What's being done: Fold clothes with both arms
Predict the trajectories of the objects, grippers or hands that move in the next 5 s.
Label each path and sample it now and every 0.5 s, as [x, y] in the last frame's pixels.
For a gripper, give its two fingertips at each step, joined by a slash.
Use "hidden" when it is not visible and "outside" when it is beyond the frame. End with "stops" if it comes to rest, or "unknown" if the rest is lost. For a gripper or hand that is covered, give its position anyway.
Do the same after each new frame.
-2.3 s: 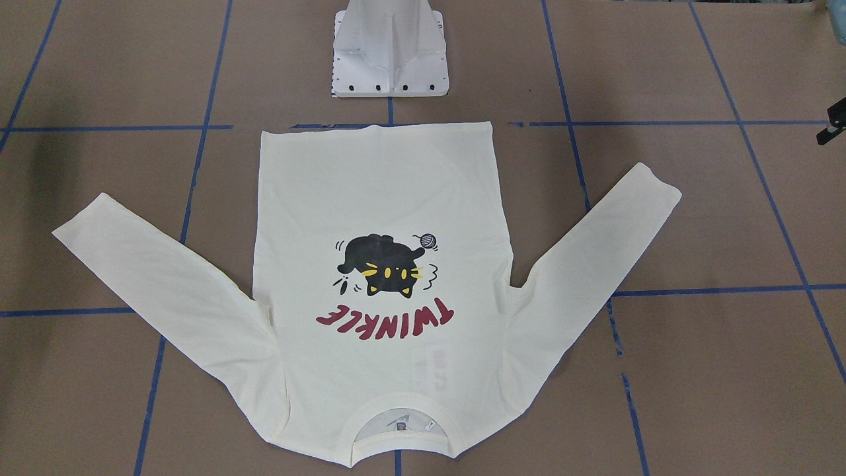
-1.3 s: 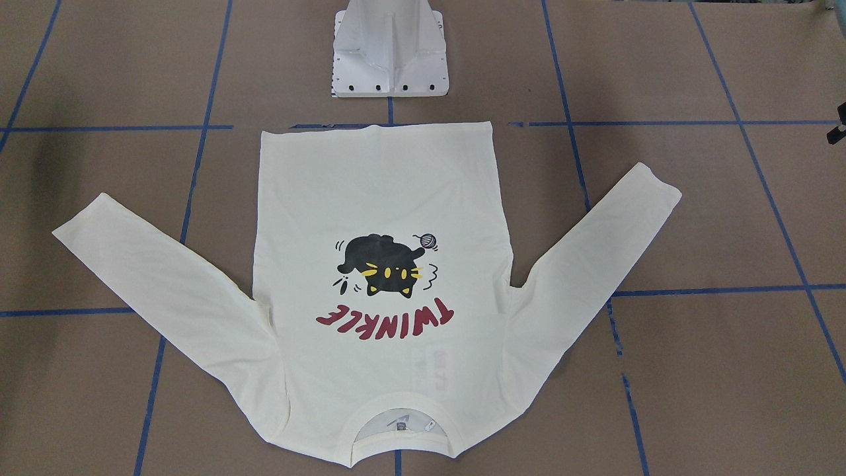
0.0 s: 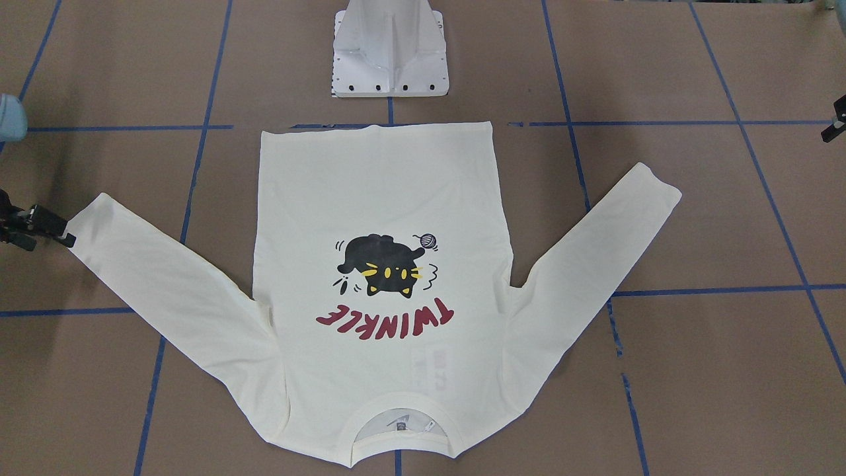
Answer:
cream long-sleeve shirt with cat print: [379, 292] [379, 292] [379, 292] [379, 292] [379, 292] [380, 292] [384, 292] [393, 292] [402, 292] [410, 292] [410, 292]
robot's left gripper: outside/[825, 141] outside/[825, 139] outside/[825, 139] outside/[825, 139] outside/[824, 139] outside/[824, 139] outside/[825, 140] outside/[827, 140] outside/[827, 138] outside/[824, 137] [814, 163]/[772, 151]
robot's right gripper: [72, 244]/[35, 247] [68, 238]/[33, 240] [71, 236]/[38, 238] [68, 234]/[43, 236] [68, 233]/[44, 235] [59, 234]/[58, 234] [107, 224]/[106, 224] [235, 245]/[234, 244] [454, 247]/[454, 247] [527, 269]/[509, 266] [514, 266]/[467, 258]

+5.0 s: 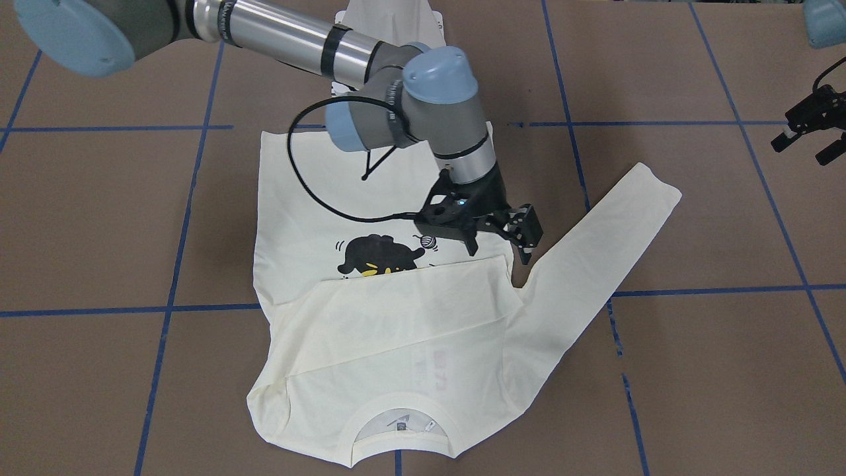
cream long-sleeve shirt with cat print: [410, 292] [410, 292] [410, 292] [410, 292] [410, 292] [410, 292] [406, 294] [401, 296] [395, 295] [388, 294] [386, 294]
robot's left gripper: [817, 163]/[775, 150] [749, 185]/[714, 178] [705, 200]/[670, 197] [698, 204]/[666, 203] [690, 203]/[662, 202] [677, 201]/[661, 200] [652, 191]/[651, 191] [556, 183]/[555, 183] [395, 252]/[394, 252] [283, 276]/[281, 277] [293, 280]/[268, 283]
robot's right gripper: [522, 265]/[475, 257] [326, 292]/[284, 282] [261, 304]/[218, 296] [261, 304]/[218, 296] [264, 303]/[221, 295] [266, 302]/[223, 294] [265, 301]/[222, 294] [237, 293]/[196, 288] [168, 282]/[128, 285] [147, 280]/[106, 284] [163, 278]/[123, 282]

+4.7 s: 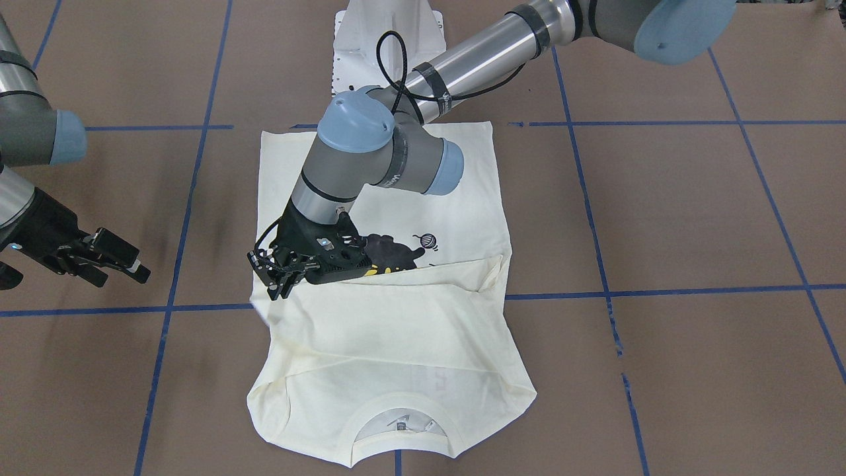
robot's left gripper: [278, 294]/[274, 294] [326, 246]/[292, 248] [453, 187]/[418, 183] [496, 190]/[461, 187] [507, 194]/[473, 192] [507, 193]/[472, 191] [506, 191]/[471, 189] [490, 162]/[457, 166] [510, 127]/[483, 136] [508, 126]/[483, 136] [500, 126]/[477, 135]
robot's right gripper: [146, 280]/[106, 283] [193, 275]/[154, 277] [290, 207]/[257, 205] [316, 144]/[284, 137] [285, 142]/[256, 132] [282, 140]/[257, 132] [273, 139]/[268, 138] [277, 132]/[276, 132] stops

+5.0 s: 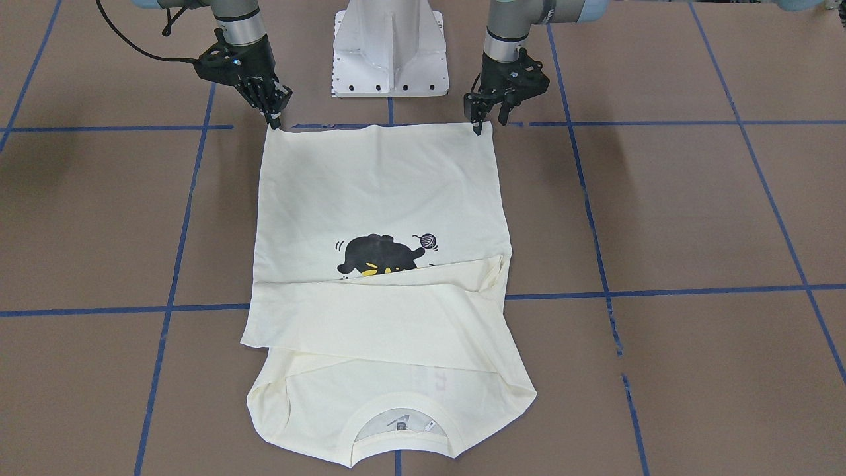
cream long-sleeve shirt with cat print: [386, 294] [386, 293] [386, 293] [385, 283] [383, 262] [381, 248] [381, 271] [382, 294] [382, 309] stops
robot's left gripper: [501, 126]/[477, 135] [488, 130]/[482, 132] [477, 126]/[477, 126] [484, 89]/[483, 89] [491, 69]/[491, 69] [486, 98]/[486, 98] [509, 170]/[509, 171] [520, 260]/[520, 261] [535, 331]/[534, 331] [535, 340]/[535, 340] [534, 335]/[529, 336]
robot's right gripper: [276, 130]/[275, 130] [276, 130]/[275, 130] [275, 130]/[275, 129] [268, 105]/[267, 104] [259, 70]/[258, 70] [261, 111]/[261, 111] [249, 189]/[248, 189] [241, 285]/[240, 285] [223, 342]/[222, 341] [230, 348]/[229, 348] [240, 347]/[239, 347]

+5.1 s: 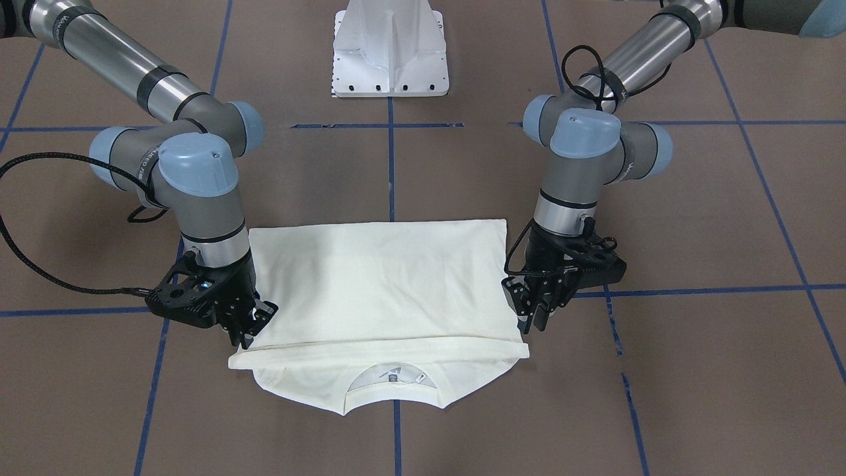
cream long-sleeve shirt with cat print: [382, 309] [382, 309] [382, 309] [382, 309] [382, 309] [382, 309] [381, 308] [355, 270] [329, 233] [319, 202] [309, 173]
robot's left gripper: [534, 331]/[526, 332] [535, 304]/[517, 306] [532, 288]/[513, 289] [531, 286]/[511, 287] [530, 285]/[508, 286] [533, 284]/[511, 285] [535, 284]/[513, 285] [535, 282]/[513, 284] [525, 274]/[502, 275] [507, 261]/[486, 262] [492, 247]/[471, 248]
robot's right gripper: [244, 346]/[240, 344] [258, 282]/[238, 277] [257, 245]/[233, 238] [260, 235]/[237, 226] [264, 232]/[242, 222] [269, 235]/[248, 226] [263, 234]/[257, 231] [251, 208]/[250, 208] [259, 107]/[258, 107] [264, 48]/[263, 48] [262, 45]/[247, 44]

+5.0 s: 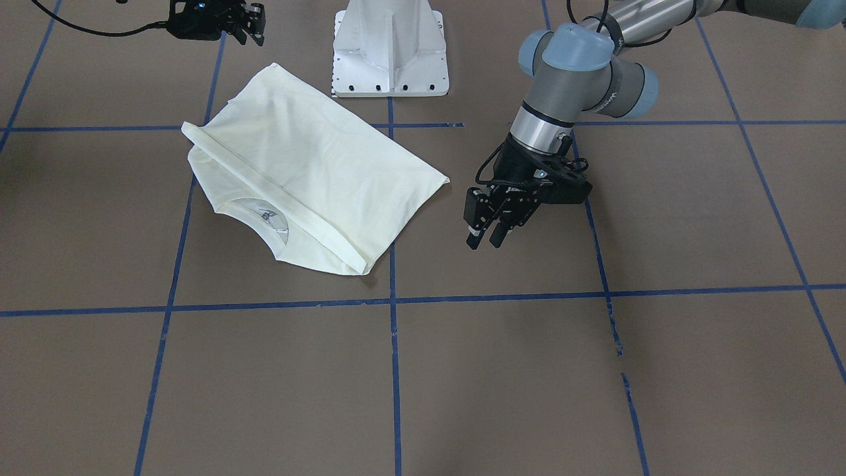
cream long-sleeve shirt with cat print: [309, 173] [309, 173] [309, 173] [309, 173] [315, 176] [324, 180] [333, 184] [361, 219] [384, 254] [385, 262] [386, 264]
robot's left gripper: [492, 247]/[471, 248] [482, 237]/[460, 238] [449, 199]/[428, 202] [447, 178]/[428, 188] [445, 172]/[425, 182] [442, 180]/[431, 186] [447, 196]/[446, 197] [486, 274]/[485, 274] [467, 351]/[466, 352] [455, 346]/[445, 351] [468, 305]/[451, 312]
robot's right gripper: [262, 45]/[248, 44] [271, 47]/[232, 46] [266, 98]/[229, 95] [254, 185]/[213, 181] [254, 212]/[211, 207] [259, 219]/[216, 214] [259, 224]/[217, 217] [266, 225]/[225, 221] [280, 221]/[240, 224] [296, 213]/[256, 218] [351, 199]/[307, 202]

